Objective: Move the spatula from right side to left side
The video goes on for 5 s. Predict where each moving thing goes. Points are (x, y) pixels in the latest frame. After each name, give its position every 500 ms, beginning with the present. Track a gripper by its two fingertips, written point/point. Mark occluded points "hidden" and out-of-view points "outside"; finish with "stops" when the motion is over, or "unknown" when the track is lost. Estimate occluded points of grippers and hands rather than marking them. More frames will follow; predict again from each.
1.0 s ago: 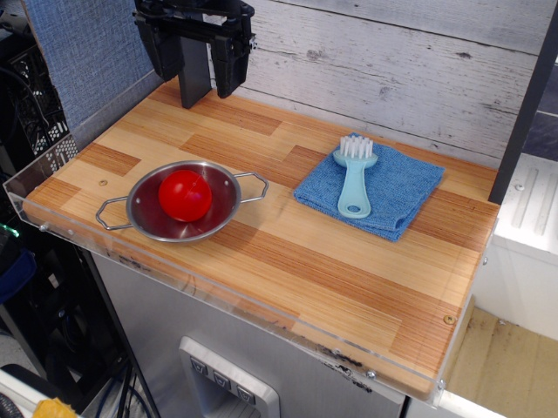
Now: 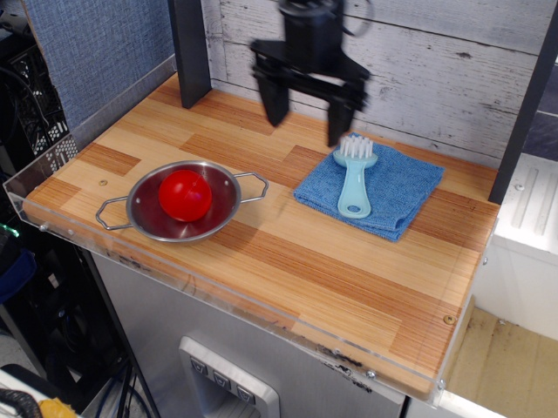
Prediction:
light blue brush with white bristles: (355, 175) (355, 175) (355, 175) (351, 177) (344, 181) (342, 180) (342, 167) (311, 135) (229, 110) (165, 112) (118, 116)
folded blue cloth: (370, 186) (370, 186) (370, 186) (366, 187) (361, 187) (360, 188) (357, 194) stops
black robot gripper: (275, 125)/(333, 145) (301, 139)/(357, 157) (310, 146)/(364, 163) (309, 158)/(363, 171) (308, 175)/(358, 186) (308, 173)/(357, 184) (308, 159)/(359, 170) (279, 127)/(329, 137) (210, 99)/(249, 115) (154, 101)/(187, 118) (106, 106)/(138, 121)

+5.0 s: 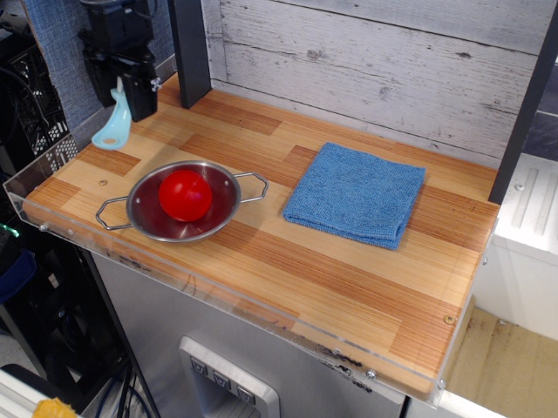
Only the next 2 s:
light blue brush with white bristles: (118, 116) (123, 137) (131, 159) (141, 159) (141, 159)
black robot gripper: (106, 106)/(138, 121) (115, 124)/(144, 141) (117, 140)/(149, 160) (115, 131)/(152, 152) (94, 65)/(146, 83)

